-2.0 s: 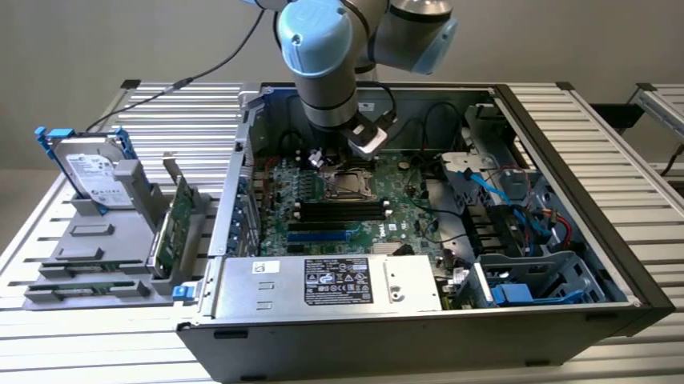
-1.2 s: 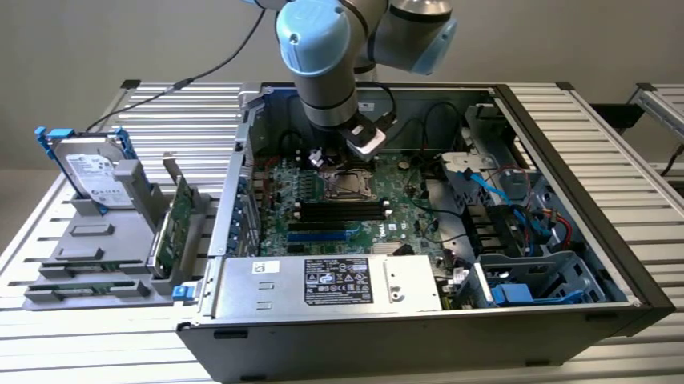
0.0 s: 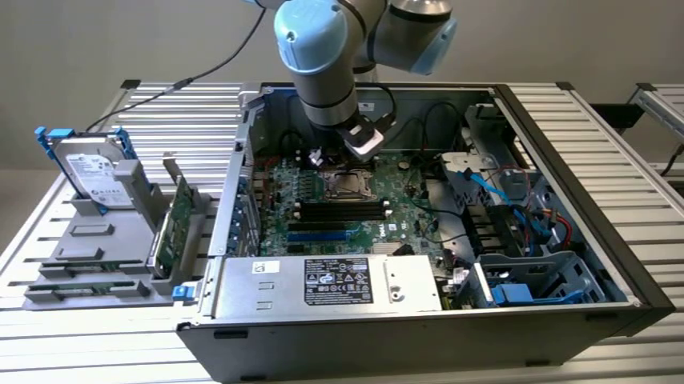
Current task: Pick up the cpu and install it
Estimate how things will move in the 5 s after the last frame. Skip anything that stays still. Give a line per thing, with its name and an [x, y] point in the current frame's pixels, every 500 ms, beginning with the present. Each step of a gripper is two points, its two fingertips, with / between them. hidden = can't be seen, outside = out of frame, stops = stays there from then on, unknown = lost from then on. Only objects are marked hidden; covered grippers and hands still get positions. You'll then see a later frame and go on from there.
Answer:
gripper: [348, 168]/[348, 167] [349, 167]/[349, 167] [348, 164]/[348, 163] [347, 162]/[348, 162] [346, 161]/[346, 161] [345, 153]/[345, 153] [343, 147]/[343, 146] [335, 146]/[335, 146] [328, 148]/[328, 148] [328, 152]/[328, 152] [327, 155]/[327, 155]

